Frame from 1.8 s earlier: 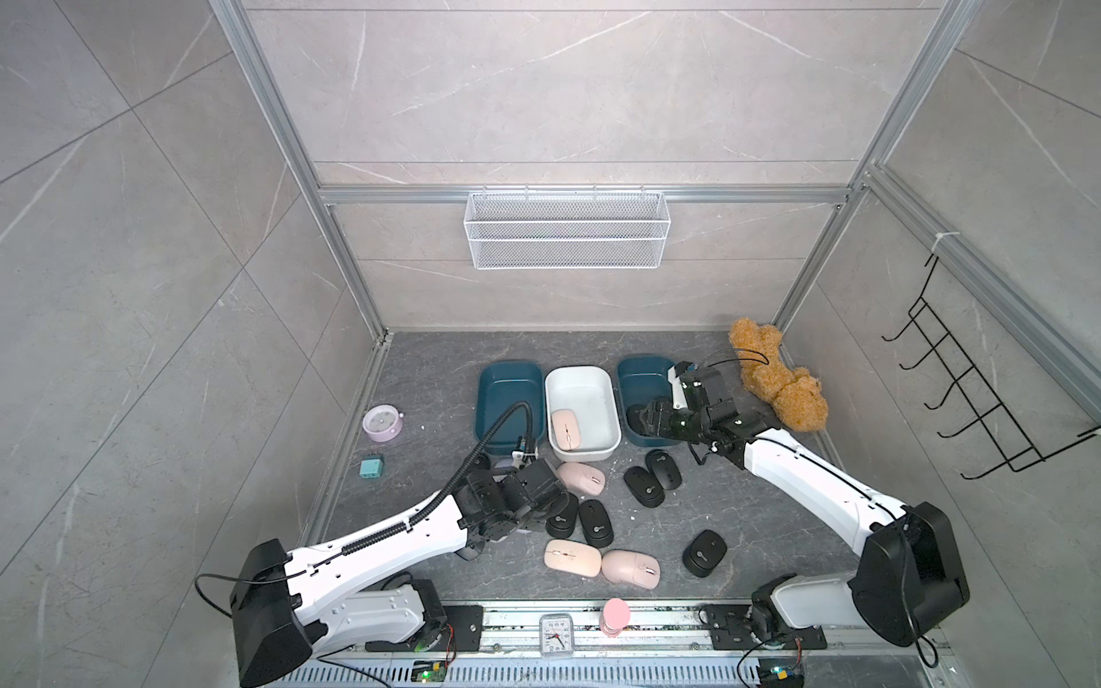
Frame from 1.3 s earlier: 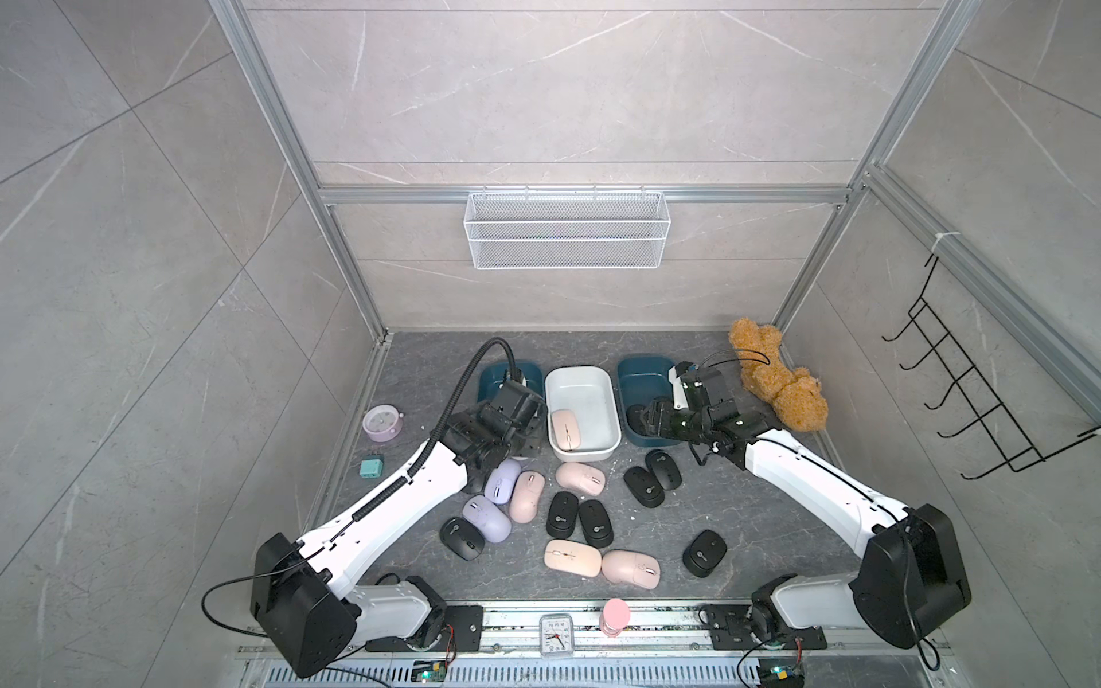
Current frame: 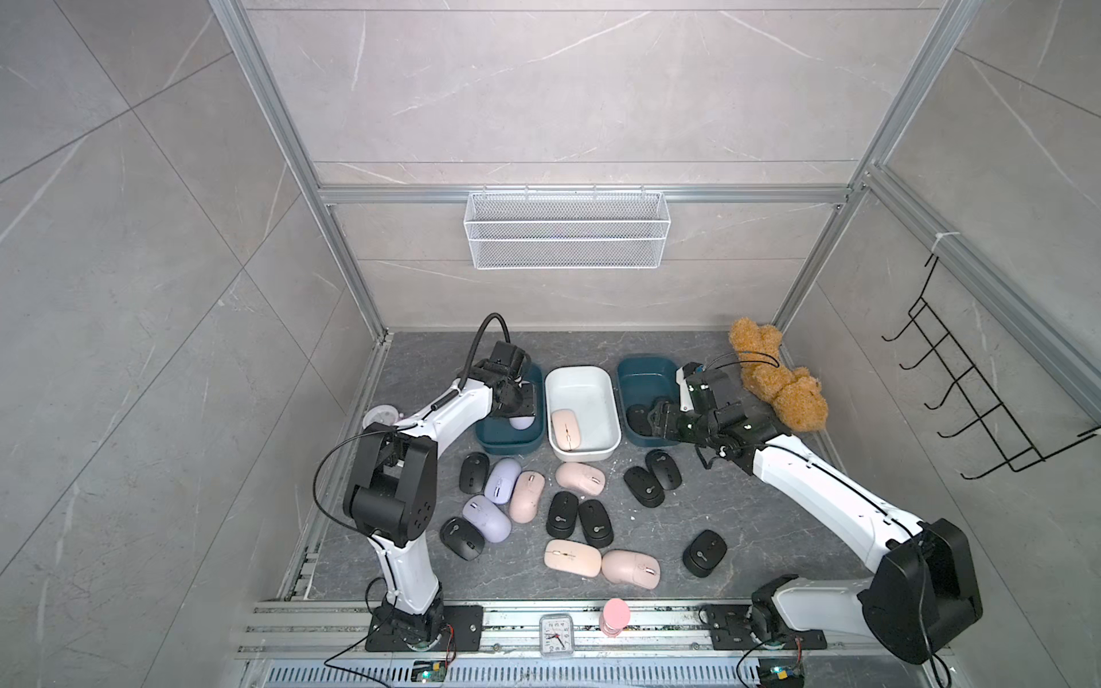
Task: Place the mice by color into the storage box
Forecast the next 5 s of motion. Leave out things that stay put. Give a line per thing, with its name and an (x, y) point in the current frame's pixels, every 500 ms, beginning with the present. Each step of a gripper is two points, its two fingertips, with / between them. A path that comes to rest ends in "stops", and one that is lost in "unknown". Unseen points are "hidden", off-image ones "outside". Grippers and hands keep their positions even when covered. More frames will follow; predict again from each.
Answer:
robot's left gripper: (514, 409)/(535, 407) (517, 416)/(537, 414) (518, 419)/(538, 417) (518, 417)/(540, 415) (519, 418)/(544, 416) (513, 393)/(539, 390) (494, 406)/(522, 403) (482, 451)/(511, 448) (481, 460)/(510, 455) stops
robot's right gripper: (649, 417)/(675, 420) (650, 417)/(676, 421) (650, 418)/(676, 421) (650, 418)/(676, 421) (648, 414)/(674, 418) (656, 406)/(683, 409) (665, 430)/(693, 433) (649, 482)/(676, 481) (639, 486)/(665, 484) (633, 488)/(659, 485) (623, 487)/(650, 483)

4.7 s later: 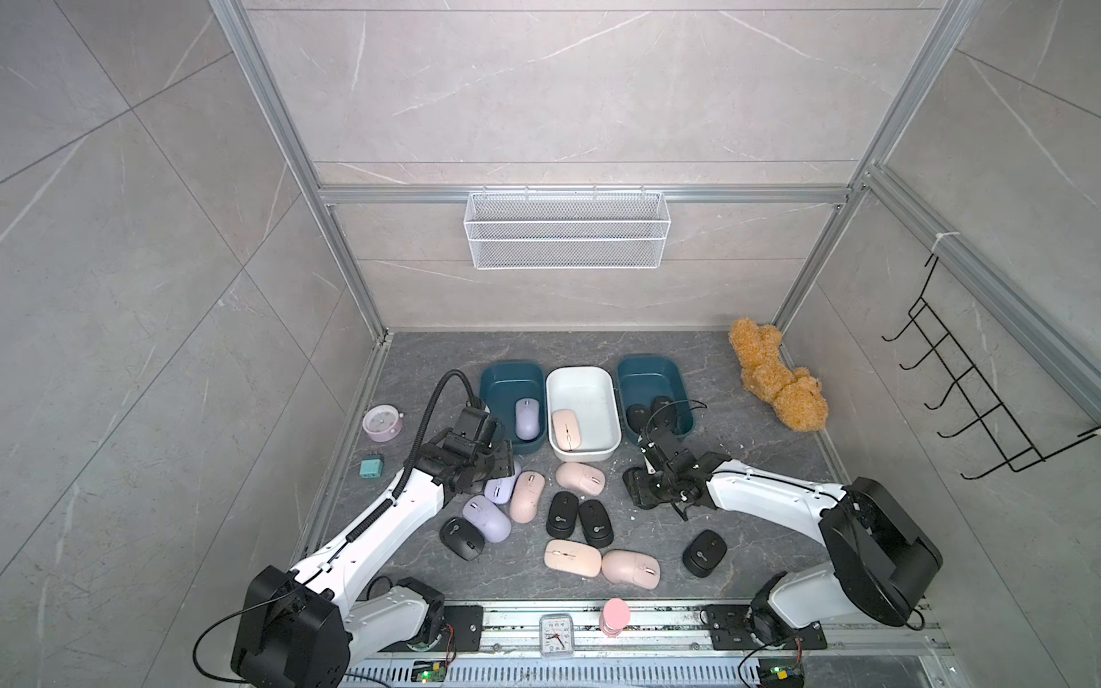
black mouse: (642, 487) (637, 484) (635, 483) (638, 480) (642, 462) (641, 428) (639, 397) stops
robot's left gripper: (481, 462)/(510, 457) (481, 462)/(510, 457) (481, 462)/(510, 457) (481, 462)/(509, 457) (484, 452)/(513, 447) (488, 426)/(518, 419) (496, 406)/(525, 401) stops
robot's right gripper: (630, 490)/(656, 487) (621, 485)/(647, 480) (621, 487)/(648, 480) (624, 487)/(648, 481) (628, 463)/(654, 458) (624, 420)/(652, 415) (626, 394)/(651, 392) (629, 382)/(653, 382) (625, 390)/(647, 390) stops

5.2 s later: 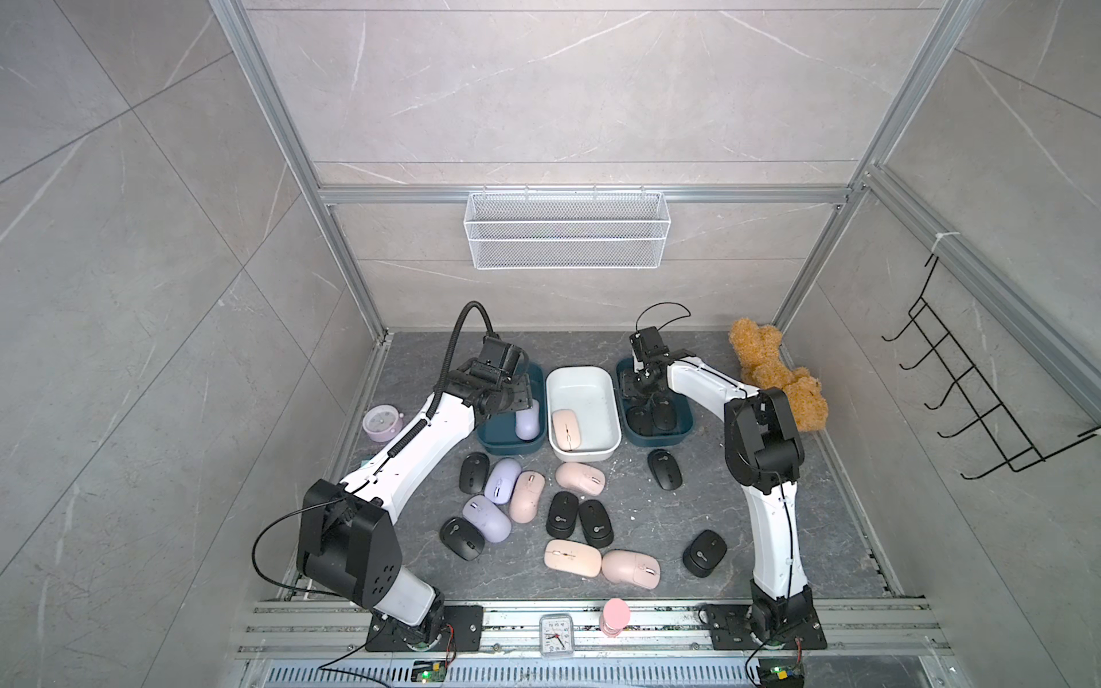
robot's left gripper: (495, 399)/(524, 393) (495, 399)/(524, 393) (494, 401)/(523, 396) (492, 403)/(521, 398) (490, 423)/(518, 418) (503, 438)/(532, 434) (512, 443)/(539, 438) (510, 442)/(538, 437) stops
robot's right gripper: (623, 390)/(645, 390) (622, 390)/(644, 390) (621, 390)/(645, 390) (633, 377)/(659, 379) (659, 406)/(687, 409) (666, 468)/(693, 471) (655, 474)/(681, 475) (654, 470)/(680, 471) (653, 464)/(682, 465) (648, 465)/(676, 464) (636, 465)/(663, 463)

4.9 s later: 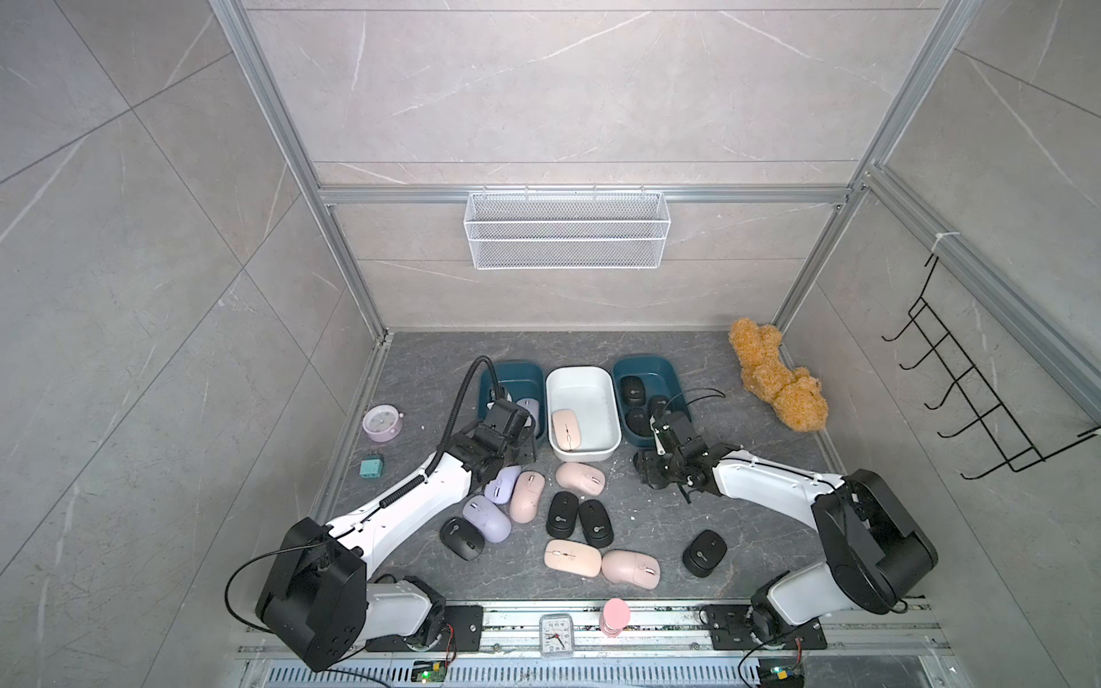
black mouse: (650, 468) (647, 470) (647, 470) (647, 466) (647, 462) (647, 445) (649, 417) (651, 398) (653, 387) stops
robot's right gripper: (639, 466)/(666, 464) (634, 467)/(661, 463) (632, 470)/(660, 465) (632, 469)/(656, 464) (633, 464)/(657, 460) (634, 449)/(659, 446) (628, 413)/(654, 410) (646, 383)/(671, 383) (647, 370)/(671, 371) (643, 373)/(666, 373) (644, 378)/(666, 379)

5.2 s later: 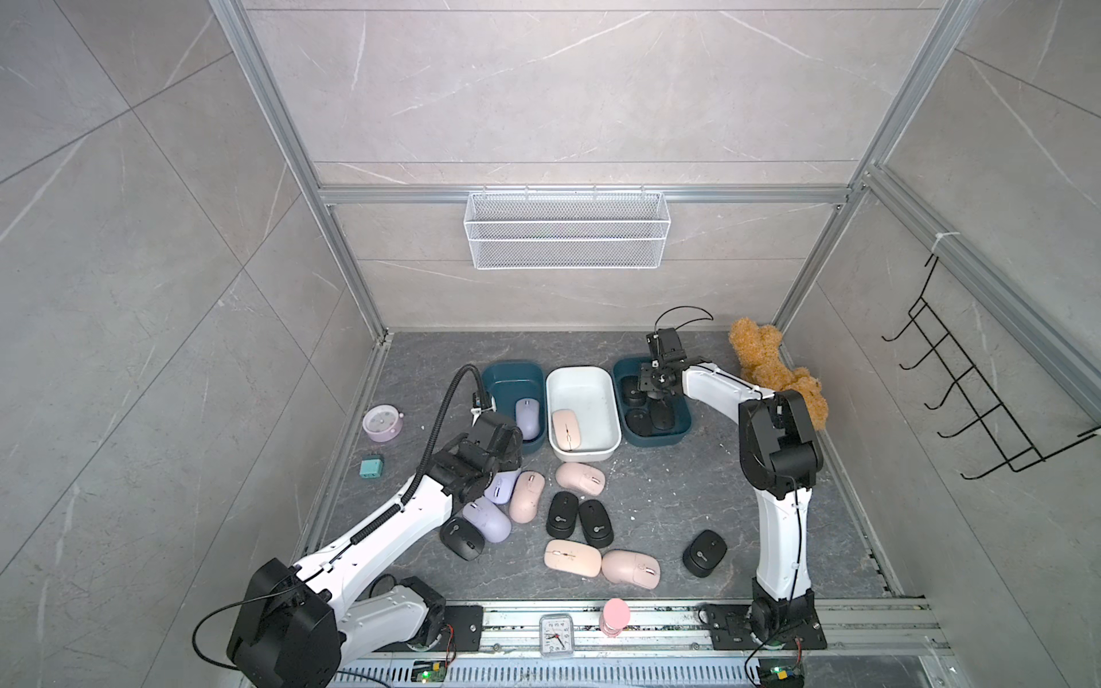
robot's left gripper: (483, 445)/(513, 441) (482, 443)/(512, 439) (481, 443)/(511, 439) (481, 443)/(511, 438) (476, 442)/(507, 438) (467, 450)/(498, 445) (488, 472)/(517, 470) (506, 489)/(534, 488) (514, 496)/(541, 495) (517, 499)/(544, 500) (524, 499)/(547, 502)
robot's right gripper: (644, 378)/(666, 380) (643, 377)/(665, 379) (645, 384)/(667, 385) (642, 383)/(667, 386) (643, 371)/(670, 374) (630, 428)/(658, 429) (637, 440)/(665, 443) stops

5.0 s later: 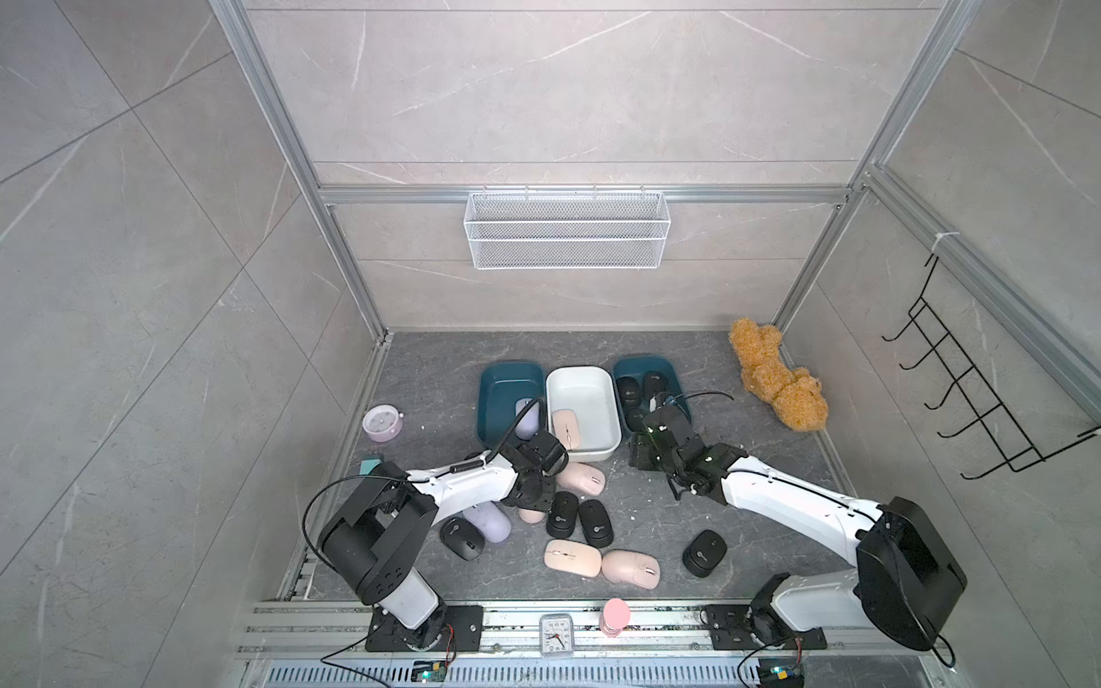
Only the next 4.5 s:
pink mouse: (535, 499) (532, 492) hidden hidden hidden hidden hidden (592, 416) stops
robot's left gripper: (524, 499)/(547, 502) (521, 493)/(545, 496) (514, 468)/(540, 469) (556, 415)/(581, 418) (580, 384)/(603, 386) (583, 392)/(605, 394) (585, 407)/(606, 408) (583, 416)/(604, 416) stops
robot's right gripper: (629, 443)/(656, 445) (629, 446)/(657, 447) (631, 442)/(659, 444) (640, 435)/(669, 437) (645, 434)/(675, 435) (650, 436)/(681, 438) stops

